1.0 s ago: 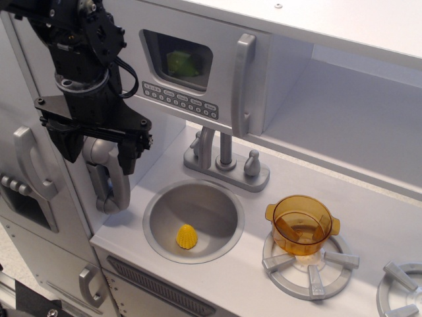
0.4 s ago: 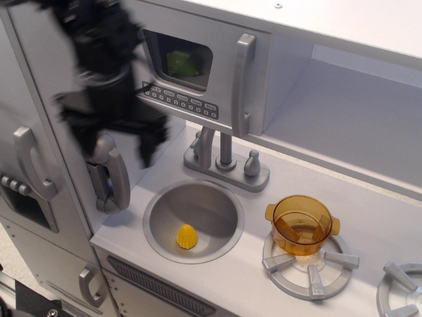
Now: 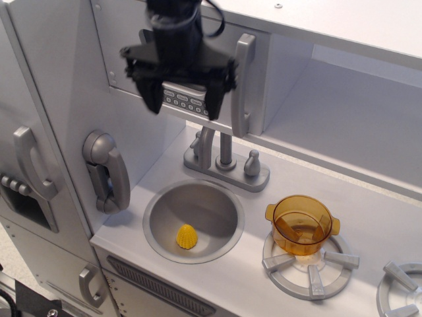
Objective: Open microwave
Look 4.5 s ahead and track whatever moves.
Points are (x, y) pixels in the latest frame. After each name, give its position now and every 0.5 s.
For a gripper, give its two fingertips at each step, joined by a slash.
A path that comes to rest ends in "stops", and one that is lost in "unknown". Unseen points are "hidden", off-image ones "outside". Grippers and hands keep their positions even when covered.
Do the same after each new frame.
gray microwave door: (181, 66) (181, 66) (181, 66) (175, 71) (165, 81) (165, 81) (165, 81) (165, 81) (163, 82) (96, 106)
black two-finger gripper: (156, 113)/(213, 120) (184, 94)/(235, 100) (212, 75)/(256, 81) (196, 96)/(226, 102) (152, 127)/(181, 136) (152, 144)/(207, 164) (237, 144)/(299, 164) (253, 98)/(314, 109) (206, 89)/(260, 96) (127, 121)/(176, 137)

